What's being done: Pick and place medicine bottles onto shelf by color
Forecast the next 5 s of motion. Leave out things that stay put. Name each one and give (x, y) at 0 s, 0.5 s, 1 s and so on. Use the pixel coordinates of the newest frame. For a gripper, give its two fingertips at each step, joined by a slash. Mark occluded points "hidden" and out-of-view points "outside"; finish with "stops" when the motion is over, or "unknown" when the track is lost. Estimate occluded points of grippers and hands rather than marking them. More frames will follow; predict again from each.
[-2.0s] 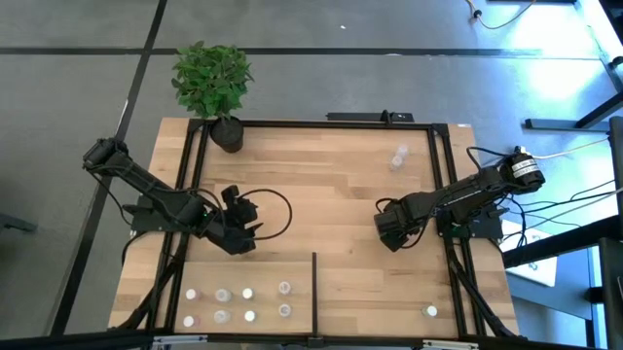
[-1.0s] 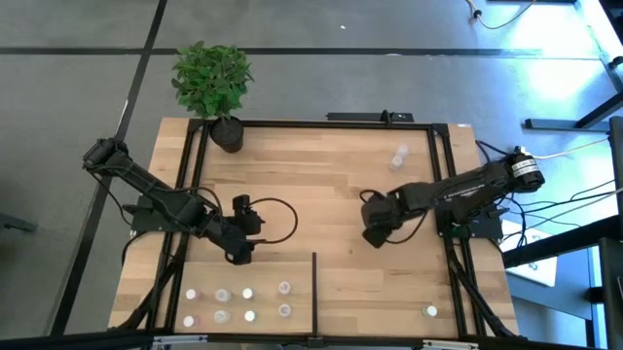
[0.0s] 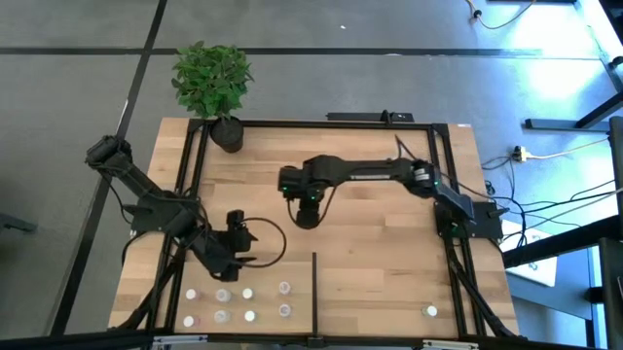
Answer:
robot's left gripper: (258, 241)/(256, 258) (256, 244)/(255, 261) (256, 244)/(254, 261) (256, 244)/(254, 261) (256, 244)/(254, 261) (262, 232)/(261, 249) (287, 214)/(285, 230) (296, 195)/(293, 210) (298, 200)/(297, 213) stops
robot's right gripper: (307, 207)/(308, 200) (309, 210)/(309, 204) (309, 210)/(309, 204) (308, 213)/(308, 201) (309, 211)/(310, 199) (312, 197)/(313, 183) (321, 198)/(323, 182) (328, 204)/(328, 188) (323, 204)/(324, 188) (312, 205)/(314, 189) (296, 205)/(299, 188)

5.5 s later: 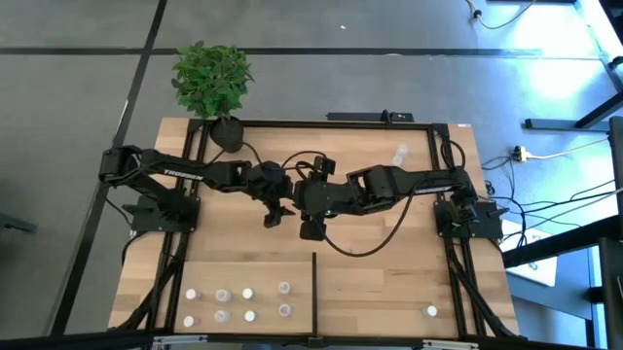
robot's left gripper: (296, 200)/(295, 214) (296, 197)/(295, 215) (291, 193)/(290, 212) (295, 196)/(290, 216) (309, 199)/(304, 218) (310, 196)/(306, 215) (312, 196)/(308, 214) (312, 198)/(309, 216) (312, 200)/(310, 213) (312, 205)/(311, 211) (305, 207)/(304, 213)

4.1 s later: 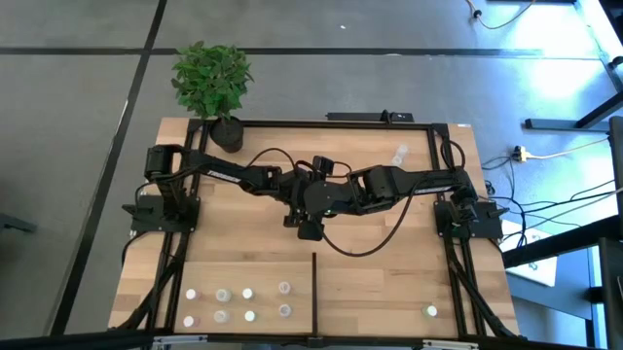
pink bottle with white cap: hidden hidden hidden (283, 199) (258, 218) (234, 237) (217, 248) (204, 254) (203, 259) (202, 265) (200, 270)
robot's left gripper: (312, 201)/(310, 213) (311, 206)/(310, 212) (302, 207)/(301, 213) (277, 201)/(278, 207) (256, 212)/(257, 219) (238, 233)/(238, 240) (221, 253)/(220, 260) (209, 251)/(210, 258) (207, 258)/(209, 264) (206, 261)/(207, 267) (204, 266)/(205, 273)
robot's right gripper: (291, 204)/(294, 187) (291, 204)/(294, 187) (291, 204)/(294, 188) (289, 204)/(293, 188) (289, 204)/(292, 187) (290, 223)/(290, 205) (307, 266)/(297, 251) stops

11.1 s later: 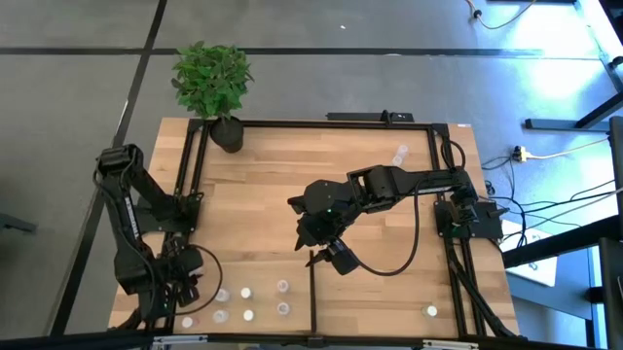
robot's left gripper: (198, 265)/(201, 275) (196, 266)/(199, 276) (194, 261)/(197, 272) (199, 254)/(200, 264) (209, 239)/(209, 249) (216, 223)/(215, 235) (220, 213)/(220, 225) stops
robot's right gripper: (307, 267)/(297, 252) (307, 267)/(297, 252) (307, 267)/(297, 252) (307, 267)/(297, 252) (307, 267)/(297, 252) (307, 267)/(297, 252) (318, 268)/(308, 254) (333, 240)/(328, 223) (350, 227)/(352, 209) (386, 243)/(391, 228) (418, 281)/(422, 265)

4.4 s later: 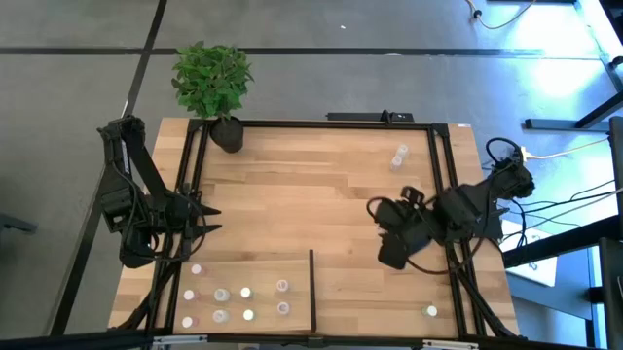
robot's left gripper: (221, 213)/(222, 225) (221, 214)/(222, 226) (221, 216)/(222, 228) (221, 217)/(221, 230) (221, 221)/(221, 233) (222, 224)/(221, 236) (222, 229)/(220, 243) stops
robot's right gripper: (379, 236)/(385, 221) (412, 273)/(418, 259) (413, 290)/(416, 275) (402, 301)/(403, 286) (425, 316)/(424, 300) (433, 321)/(431, 305) (431, 319)/(429, 303) (428, 318)/(426, 302) stops

